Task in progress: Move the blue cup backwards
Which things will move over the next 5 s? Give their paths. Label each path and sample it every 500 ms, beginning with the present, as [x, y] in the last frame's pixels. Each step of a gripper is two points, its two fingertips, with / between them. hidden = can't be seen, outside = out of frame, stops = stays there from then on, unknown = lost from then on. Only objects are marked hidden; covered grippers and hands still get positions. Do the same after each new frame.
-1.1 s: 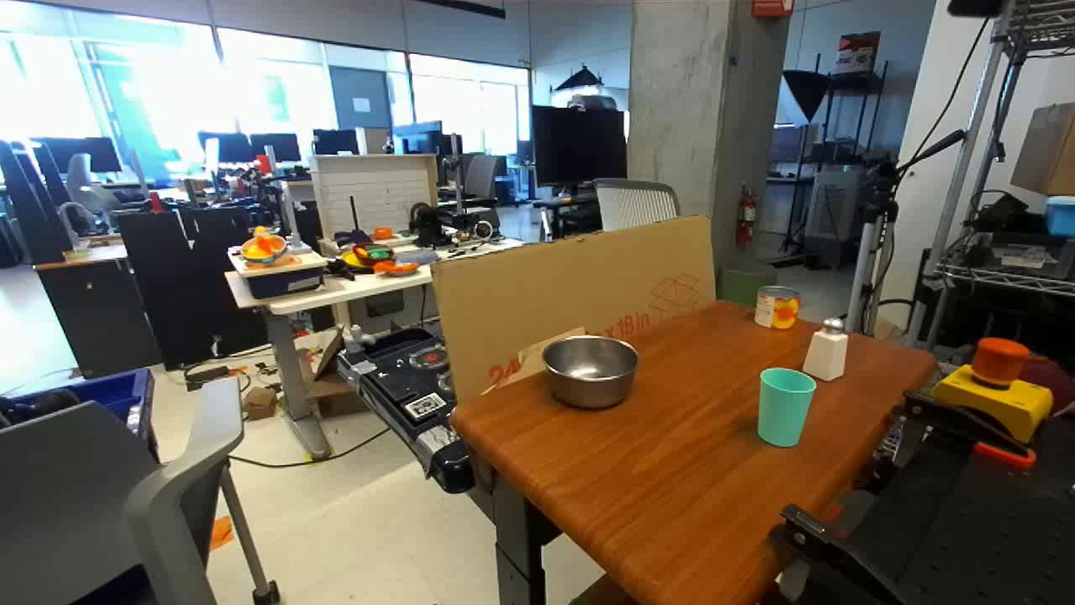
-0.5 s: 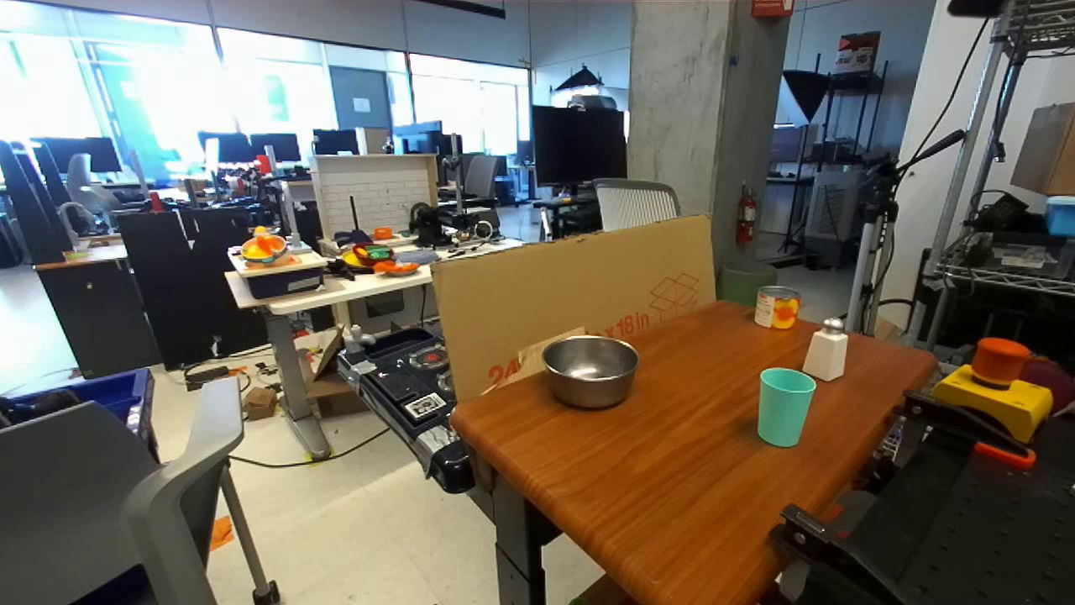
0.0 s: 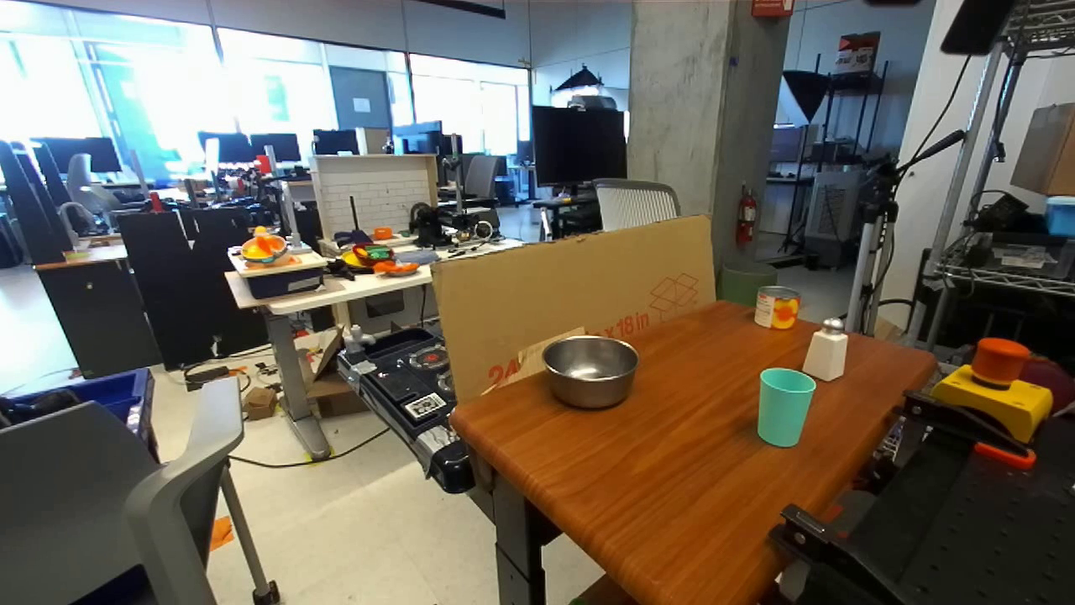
teal plastic cup: [784, 407] [784, 407] [784, 407] [784, 407] [784, 407] [773, 407] [751, 408] [736, 325] [724, 294] [714, 290] [705, 300]
gripper: [964, 49]/[898, 6] [896, 182]/[826, 185] [839, 283]/[776, 296] [817, 339]/[755, 357] [796, 377]/[739, 403] [771, 410]/[730, 433] [742, 421]/[733, 426] [714, 345]/[711, 346] [727, 264]/[724, 264] [707, 272]/[705, 272] [692, 310]/[689, 310]

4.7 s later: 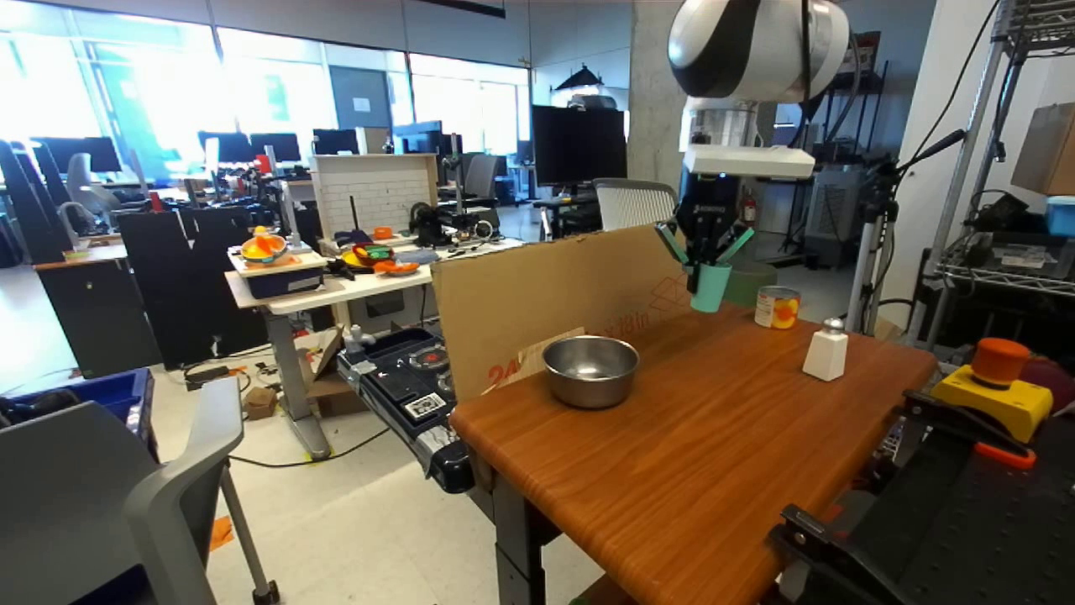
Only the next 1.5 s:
teal plastic cup: [709, 287] [701, 310] [696, 320] [695, 319]
gripper: [697, 291]/[695, 291] [690, 322]/[687, 322] [689, 326]/[677, 326] [701, 293]/[656, 294]

